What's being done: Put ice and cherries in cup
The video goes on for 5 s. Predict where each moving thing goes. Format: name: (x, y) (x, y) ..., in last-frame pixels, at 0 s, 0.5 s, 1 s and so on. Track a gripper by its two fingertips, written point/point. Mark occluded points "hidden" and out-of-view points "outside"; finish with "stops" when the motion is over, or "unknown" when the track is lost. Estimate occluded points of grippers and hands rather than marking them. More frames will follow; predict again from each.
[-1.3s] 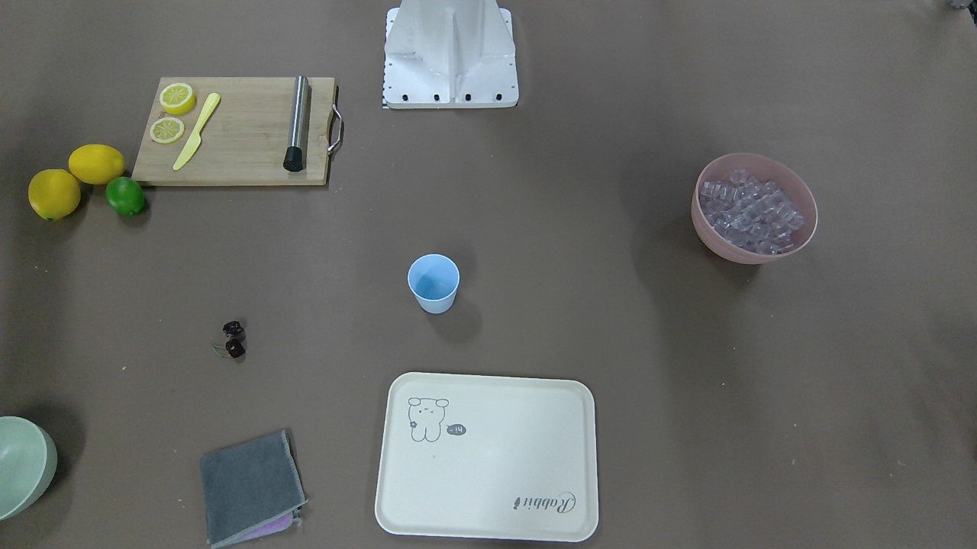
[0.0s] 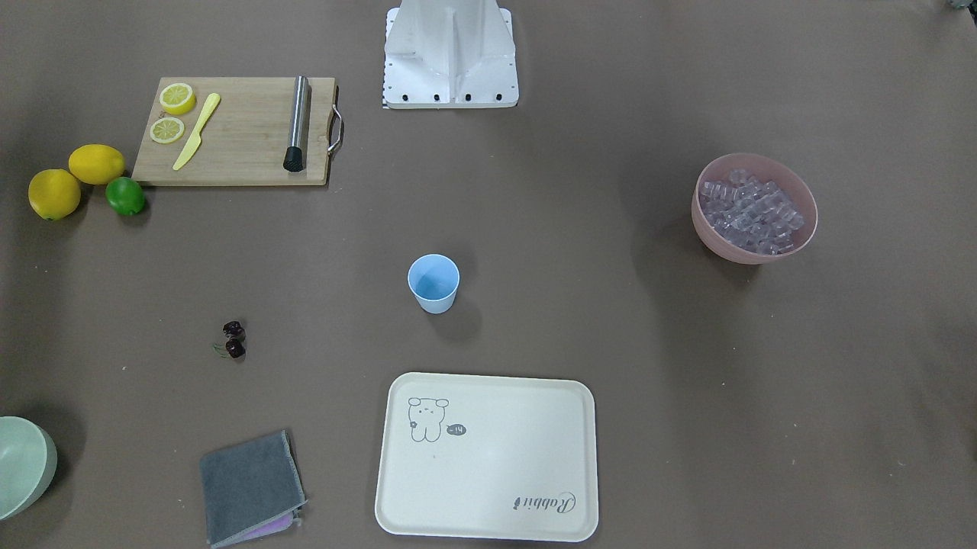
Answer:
robot's left gripper: outside outside outside outside outside (914, 283)/(854, 274) (830, 268)/(771, 237) (810, 248)/(761, 211) (788, 236)/(749, 195) (788, 234)/(755, 191) (779, 227)/(751, 184)
robot's right gripper: outside outside (55, 285)/outside (158, 289)/(84, 304) (107, 289)/(27, 302) (2, 287)/outside outside outside outside outside outside

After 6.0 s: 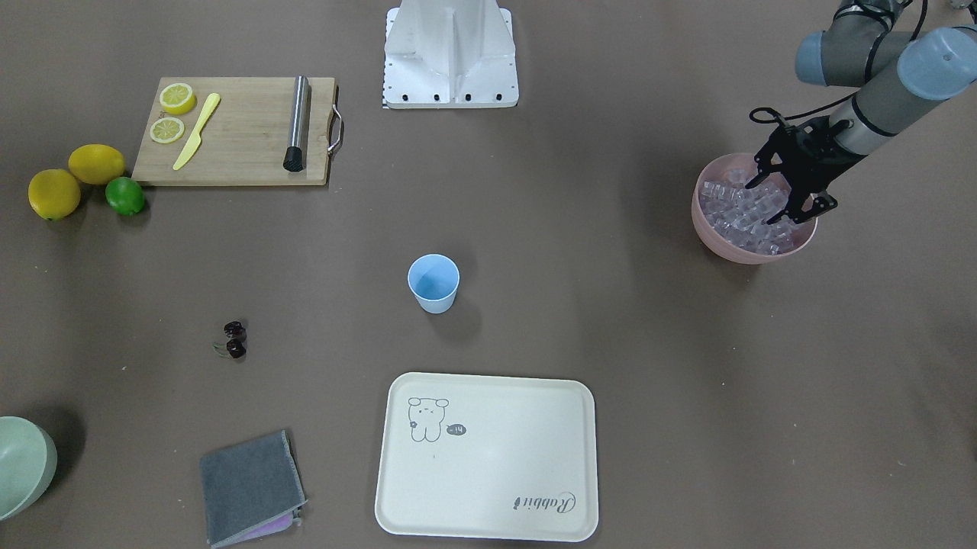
clear ice cube: (760, 204) (760, 204) (755, 204) (716, 215) (628, 241) (541, 263) (457, 256) (446, 261) (437, 266) (433, 273) (437, 284)
robot's left gripper: (770, 223)/(749, 188) (763, 215)/(753, 198) (759, 208)/(751, 195) (735, 226)/(726, 213) (644, 261)/(633, 246) (538, 276)/(527, 261) (461, 269)/(449, 254) (442, 268)/(430, 254) (442, 276)/(431, 263) (432, 280)/(420, 266) (439, 281)/(409, 246)

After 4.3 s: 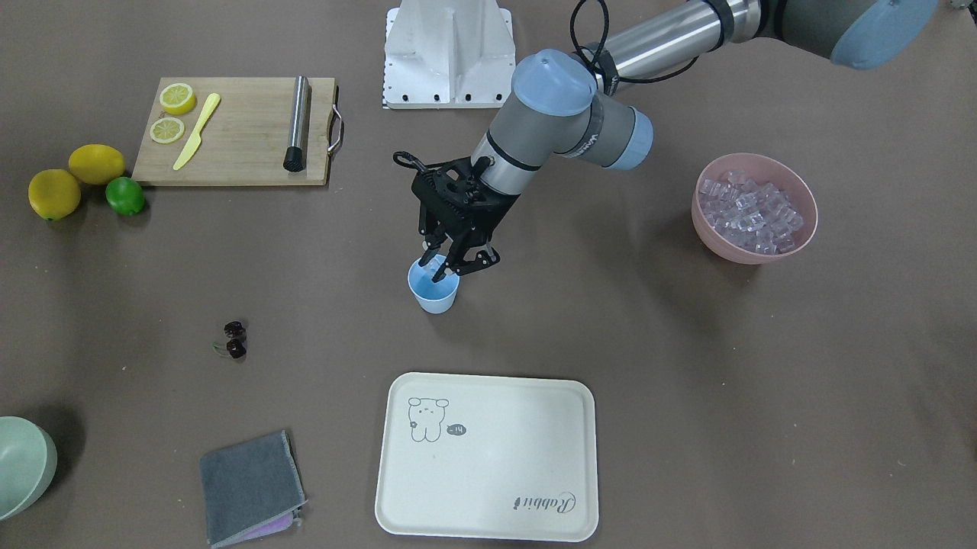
clear ice cube: (432, 268) (436, 280) (438, 288) stops
robot's left gripper: (435, 280)/(423, 267) (434, 282)/(413, 258) (488, 279)/(450, 232) (609, 268)/(571, 219) (725, 261)/(689, 214) (772, 251)/(738, 207) (784, 250)/(750, 208) (761, 248)/(732, 206) (762, 244)/(734, 204) (756, 238)/(738, 212) (755, 234)/(742, 216)

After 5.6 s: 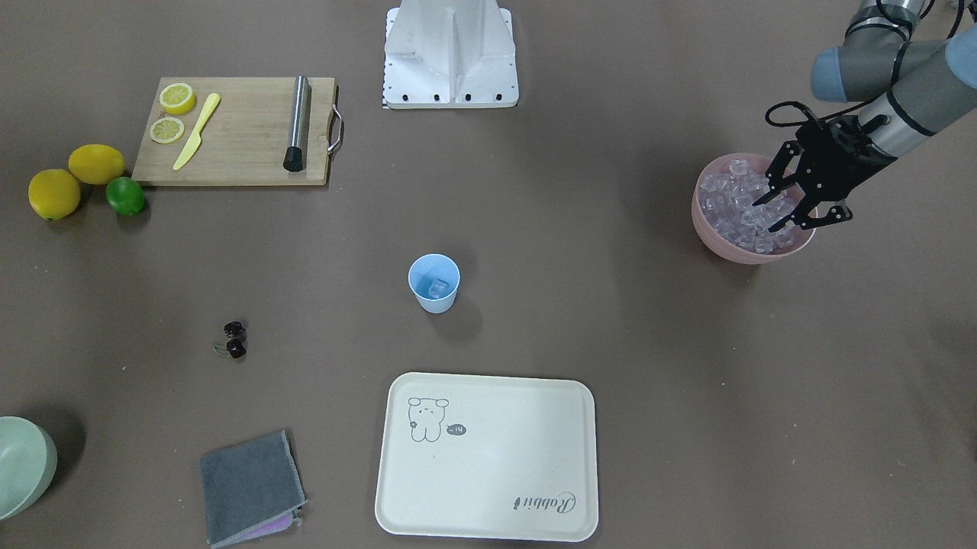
clear ice cube: (763, 217) (680, 233) (598, 250) (503, 241) (472, 250) (452, 262) (433, 274) (432, 278) stops
robot's left gripper: (768, 230)/(755, 210) (722, 251)/(706, 228) (612, 264)/(596, 240) (510, 254)/(493, 232) (453, 261)/(437, 241) (448, 275)/(432, 256) (443, 286)/(427, 267) (452, 293)/(419, 255) (514, 321)/(472, 275) (702, 336)/(643, 290) (881, 297)/(812, 255)
robot's right gripper: outside outside outside outside outside outside outside outside outside outside (81, 263)/outside

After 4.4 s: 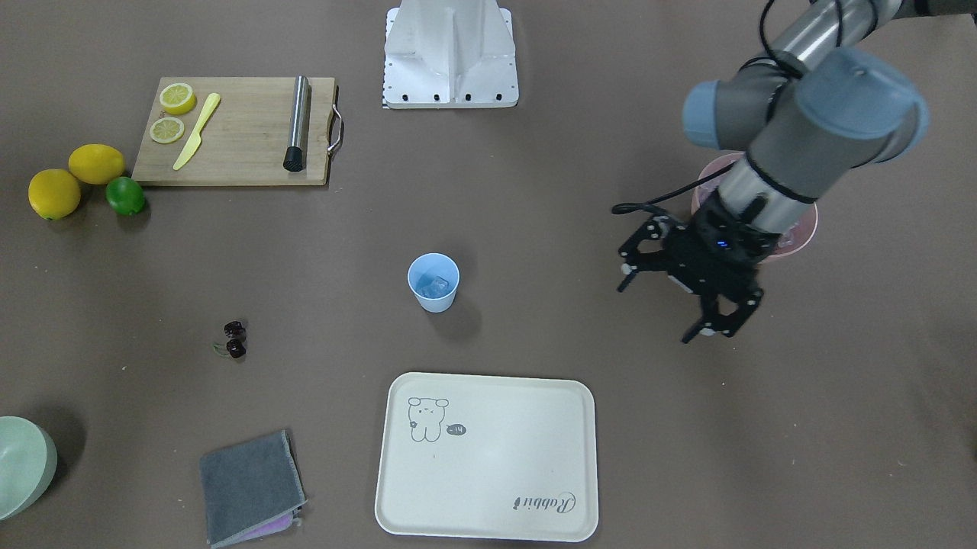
pair of dark cherries: (234, 339) (234, 339) (234, 339) (234, 339) (234, 339) (234, 339) (234, 339) (234, 338) (235, 337) (243, 335) (264, 330)
robot's left gripper: (680, 339)/(623, 292) (865, 300)/(797, 258) outside/(915, 241) outside/(936, 246) outside/(939, 246) outside/(944, 248) outside/(945, 247) outside/(945, 247) outside/(945, 244) stops
robot's right gripper: outside (68, 263)/outside (184, 273)/(110, 294) (227, 310)/(163, 328) (255, 307)/(198, 322) (255, 312)/(202, 325) (255, 315)/(202, 328) (251, 319)/(207, 329) (247, 324)/(225, 329) (238, 328)/(226, 331) (236, 327)/(227, 329)

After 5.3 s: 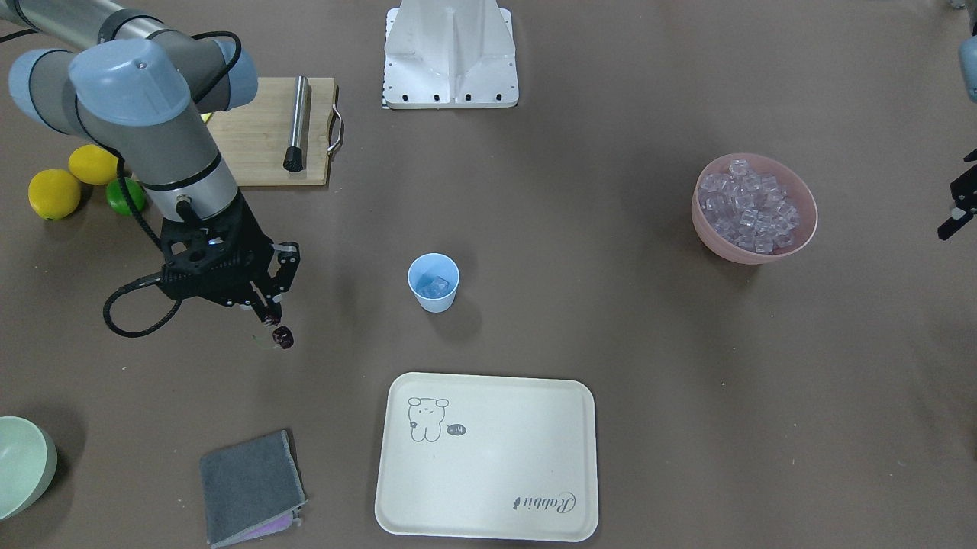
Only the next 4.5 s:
pair of dark cherries: (276, 326) (373, 289) (405, 282) (426, 280) (435, 279) stops
robot's left gripper: outside/(944, 239) outside/(944, 241) outside/(946, 244) outside/(950, 249) outside/(953, 248) outside outside outside outside outside
robot's right gripper: (277, 315)/(267, 318) (371, 279)/(362, 282) (414, 258)/(406, 261) (429, 250)/(411, 258) (440, 238)/(389, 260) (329, 281)/(256, 300) (76, 294)/outside outside outside outside

